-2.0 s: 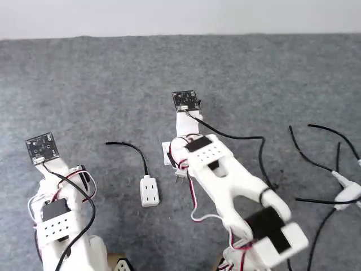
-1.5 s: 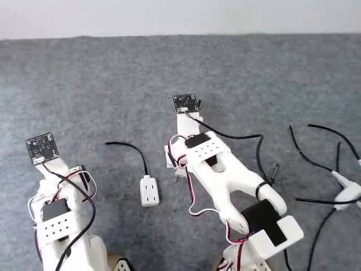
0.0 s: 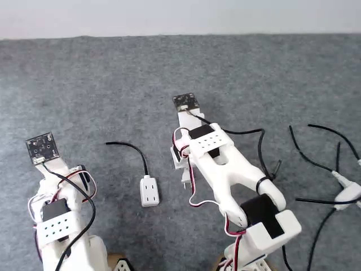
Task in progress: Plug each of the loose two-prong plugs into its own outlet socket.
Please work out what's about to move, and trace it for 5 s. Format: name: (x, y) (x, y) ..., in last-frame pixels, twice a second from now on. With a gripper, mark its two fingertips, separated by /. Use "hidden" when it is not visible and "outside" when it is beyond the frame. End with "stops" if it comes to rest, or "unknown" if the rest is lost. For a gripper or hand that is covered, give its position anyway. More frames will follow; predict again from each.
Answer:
white two-prong plug with black cord: (187, 168) (189, 170) (190, 171) (190, 171) (191, 170) (191, 168) (191, 168) (190, 168) (177, 167) (164, 164) (158, 163)
left gripper: (62, 168)/(69, 166) (62, 168)/(69, 166) (62, 168)/(69, 166) (62, 168)/(69, 166) (62, 168)/(69, 166) (62, 168)/(69, 166) (62, 168)/(69, 166) (62, 168)/(69, 166) (62, 168)/(69, 166) (66, 167)/(74, 166) (79, 164)/(86, 164)
right gripper: (182, 168)/(197, 163) (181, 170)/(195, 165) (182, 172)/(196, 166) (184, 172)/(197, 167) (185, 172)/(197, 167) (186, 171)/(197, 167) (186, 171)/(196, 167) (185, 171)/(196, 167) (173, 171)/(183, 167) (159, 169)/(169, 163) (152, 168)/(163, 162)

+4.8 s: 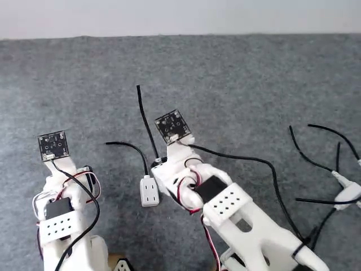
white two-prong plug with black cord: (159, 160) (155, 167) (152, 173) (153, 175) (153, 174) (152, 173) (149, 172) (146, 171) stops
left gripper: (71, 167)/(78, 165) (91, 161)/(98, 161) (110, 158)/(117, 160) (125, 167)/(130, 169) (114, 169)/(119, 170) (93, 164)/(99, 165) (86, 160)/(93, 160) stops
right gripper: (153, 165)/(164, 159) (151, 173)/(161, 166) (149, 178)/(159, 172) (149, 179)/(159, 172) (148, 176)/(159, 170) (145, 173)/(157, 167) (143, 174)/(155, 168) (140, 173)/(152, 167) stops

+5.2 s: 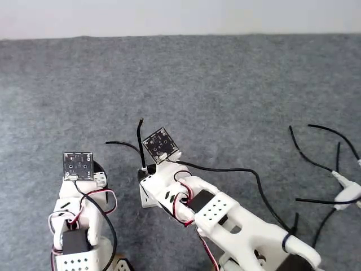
white two-prong plug with black cord: (145, 170) hidden hidden hidden hidden hidden hidden hidden (145, 183) (143, 178) (167, 151)
white outlet socket with black cord: (148, 186) (148, 187) (149, 187) (149, 188) (149, 188) (150, 188) (150, 189) (149, 189) (147, 189) (144, 187) (163, 164)
left gripper: (86, 160)/(93, 160) (86, 161)/(93, 161) (86, 161)/(93, 161) (86, 161)/(93, 161) (87, 161)/(94, 161) (87, 162)/(94, 162) (86, 162)/(93, 162) (74, 160)/(81, 159) (51, 159)/(56, 157) (39, 163)/(44, 160) (43, 161)/(46, 159)
right gripper: (139, 172)/(151, 166) (140, 176)/(151, 170) (141, 180)/(152, 173) (142, 183)/(153, 177) (144, 187)/(155, 180) (145, 191)/(157, 183) (144, 196)/(159, 185) (142, 198)/(158, 187) (140, 197)/(156, 187) (139, 194)/(153, 185) (158, 173)/(172, 164)

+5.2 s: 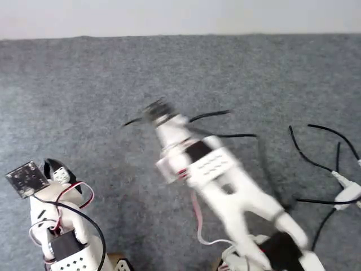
white two-prong plug with black cord: (182, 135) (320, 133) hidden hidden hidden hidden hidden hidden hidden hidden hidden
white outlet socket with black cord: (176, 150) (309, 125) hidden hidden hidden hidden hidden hidden hidden hidden hidden
left gripper: (45, 160)/(48, 158) (61, 155)/(65, 154) (63, 154)/(68, 153) (65, 153)/(69, 152) (65, 153)/(69, 152) (58, 155)/(62, 154) (75, 157)/(79, 157) (95, 174)/(100, 173) (99, 184)/(105, 184) stops
right gripper: (171, 160)/(186, 151) (302, 133)/(319, 137) (332, 160)/(342, 170) (356, 182)/(360, 196) (355, 182)/(360, 199) (328, 171)/(335, 178) (296, 168)/(302, 170) (244, 189)/(250, 188) (234, 196)/(241, 195) stops

